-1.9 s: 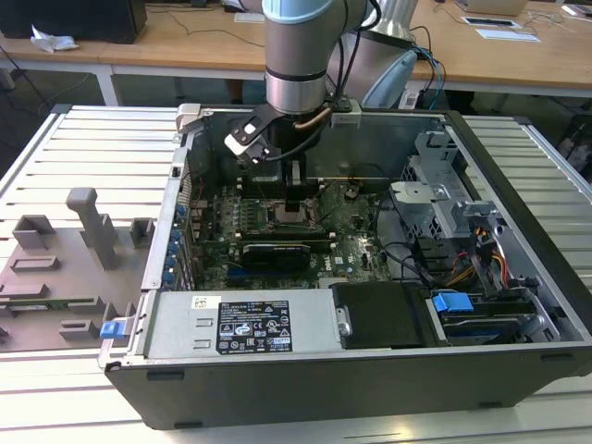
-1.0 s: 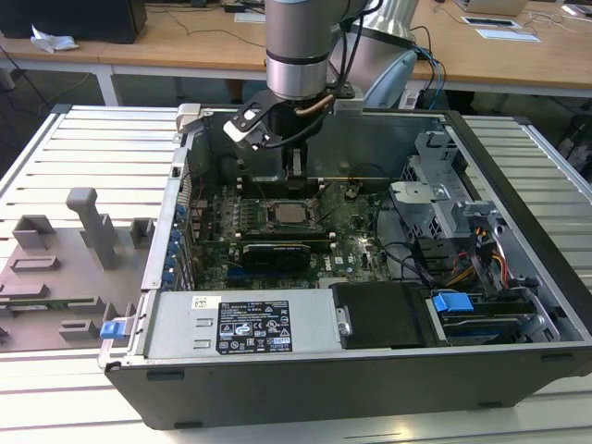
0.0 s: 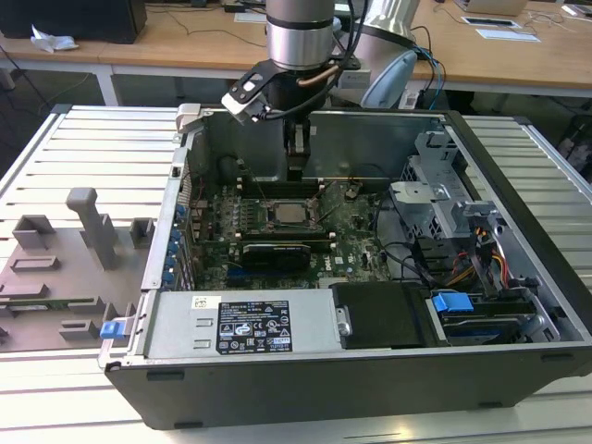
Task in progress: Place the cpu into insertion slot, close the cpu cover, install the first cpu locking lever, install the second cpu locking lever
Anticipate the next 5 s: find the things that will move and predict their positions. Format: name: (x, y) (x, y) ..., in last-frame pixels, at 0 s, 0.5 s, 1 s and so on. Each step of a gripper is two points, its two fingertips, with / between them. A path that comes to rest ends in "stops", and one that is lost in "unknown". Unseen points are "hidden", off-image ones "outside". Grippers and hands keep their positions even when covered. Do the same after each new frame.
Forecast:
gripper: (294, 181)/(294, 181) (295, 176)/(295, 176) (295, 173)/(295, 173) (295, 169)/(295, 169) (296, 166)/(296, 166) (296, 166)/(296, 165) (296, 166)/(296, 165) (296, 166)/(296, 165) (305, 166)/(305, 165) (320, 166)/(320, 165) (327, 166)/(327, 165)

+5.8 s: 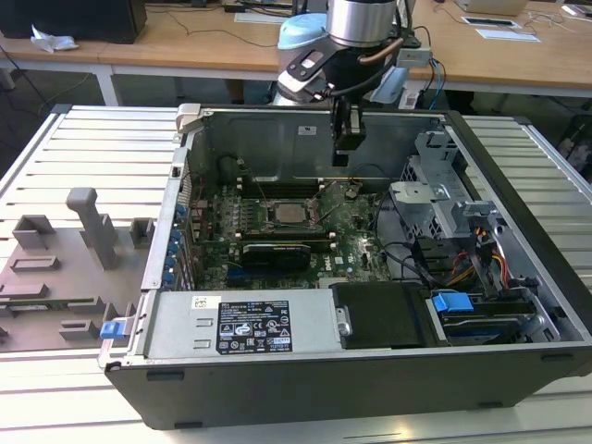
gripper: (340, 166)/(340, 165) (346, 166)/(346, 166) (352, 166)/(352, 166) (360, 166)/(360, 166) (370, 166)/(370, 166) (374, 166)/(374, 166) (374, 167)/(374, 167) (374, 169)/(374, 168) (373, 173)/(372, 173) (372, 176)/(372, 175) (371, 178)/(371, 178)

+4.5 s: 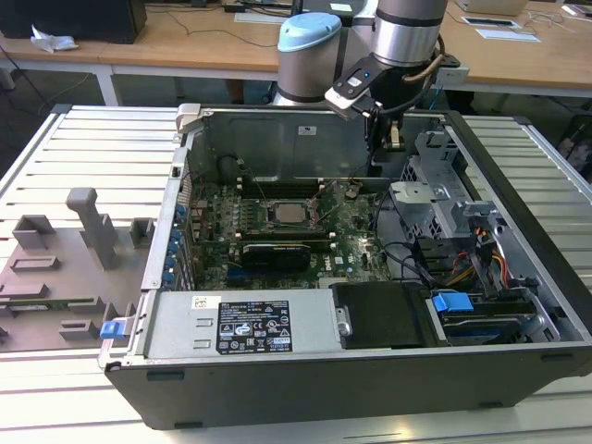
gripper: (372, 176)/(372, 175) (371, 178)/(371, 178) (370, 181)/(370, 180) (370, 183)/(370, 183) (369, 186)/(369, 186) (367, 189)/(367, 188) (362, 190)/(362, 190) (357, 190)/(357, 190) (349, 193)/(349, 193) (342, 193)/(342, 193) (339, 193)/(339, 193)

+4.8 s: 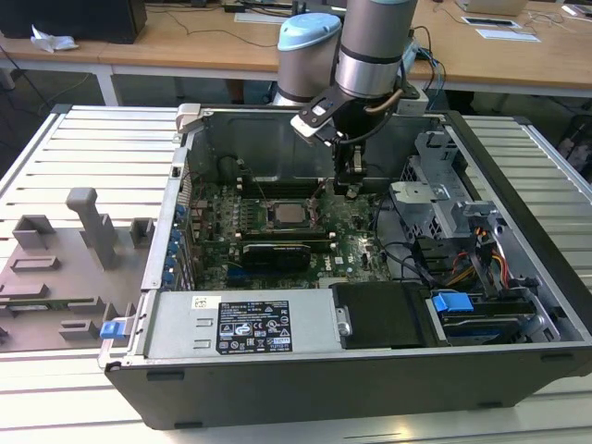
metal cpu cover: (318, 200) (316, 199) (315, 199) (314, 199) (312, 199) (307, 202) (296, 209) (292, 212) stops
cpu locking lever: (323, 211) (321, 210) (319, 210) (317, 209) (316, 209) (314, 209) (312, 208) stops
gripper: (339, 193)/(339, 193) (336, 193)/(336, 193) (333, 193)/(333, 193) (330, 194)/(330, 193) (327, 194)/(327, 193) (325, 194)/(325, 194) (322, 194)/(322, 194) (319, 194)/(319, 194) (316, 195)/(316, 194) stops

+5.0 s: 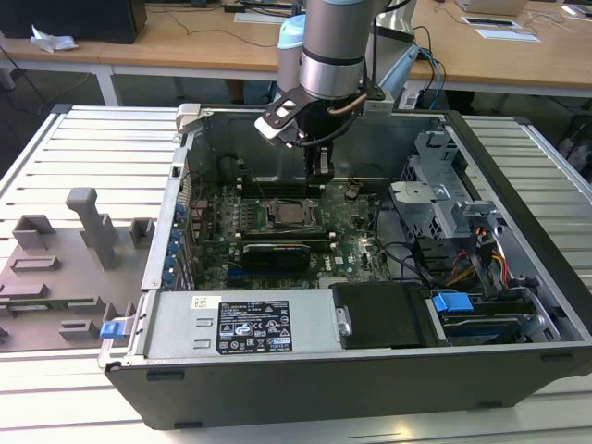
cpu locking lever: (308, 208) (307, 208) (306, 209) (305, 209) (299, 212) (294, 215) (290, 219) (289, 222) stops
gripper: (312, 195)/(312, 195) (310, 196)/(310, 196) (309, 198)/(309, 198) (308, 202)/(308, 202) (294, 204)/(294, 204) (279, 207)/(279, 207) (273, 210)/(273, 210) (272, 212)/(272, 212) (276, 212)/(276, 212) (290, 212)/(290, 212) (299, 211)/(299, 210)

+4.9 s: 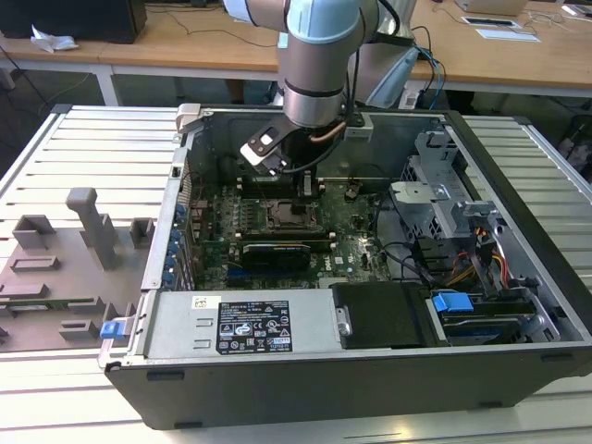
gripper: (298, 212)/(298, 212) (299, 204)/(299, 204) (300, 202)/(300, 201) (300, 199)/(300, 199) (300, 195)/(300, 194) (301, 186)/(301, 186) stops

